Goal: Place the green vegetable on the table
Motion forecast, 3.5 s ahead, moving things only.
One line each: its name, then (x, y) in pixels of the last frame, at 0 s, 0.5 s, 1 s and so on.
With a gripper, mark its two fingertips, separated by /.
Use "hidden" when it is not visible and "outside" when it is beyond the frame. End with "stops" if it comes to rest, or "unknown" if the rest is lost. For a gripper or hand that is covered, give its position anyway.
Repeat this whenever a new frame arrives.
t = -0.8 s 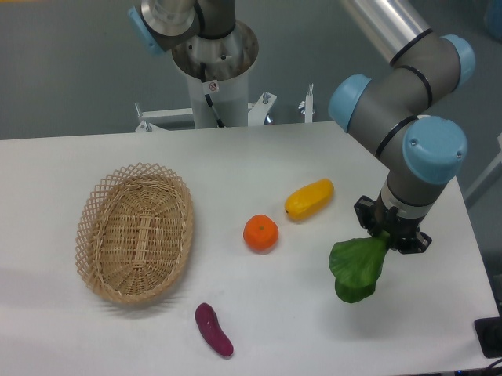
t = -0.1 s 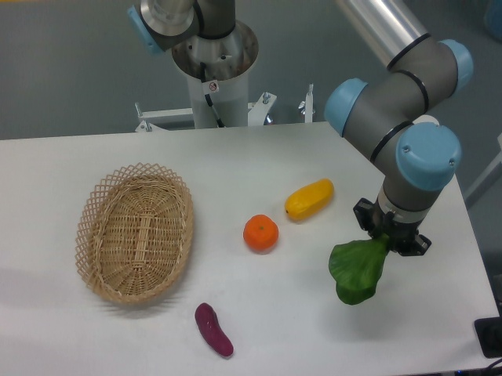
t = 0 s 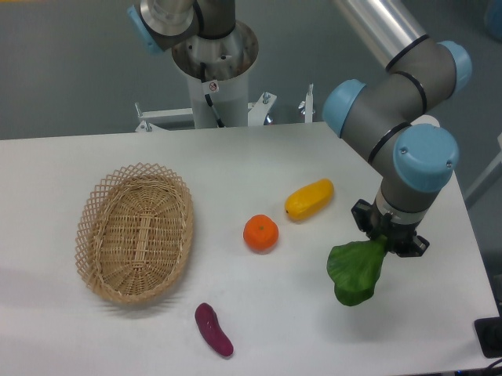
green leafy bok choy: (359, 267) (326, 284) (287, 306) (275, 315) (264, 323) stops
gripper: (387, 251)/(376, 243) (355, 264)/(343, 256) (310, 285)/(299, 279) (288, 298)/(271, 293) (295, 303)/(253, 290) (315, 297)/(271, 283) (363, 284)/(317, 267) (403, 266)/(359, 241)

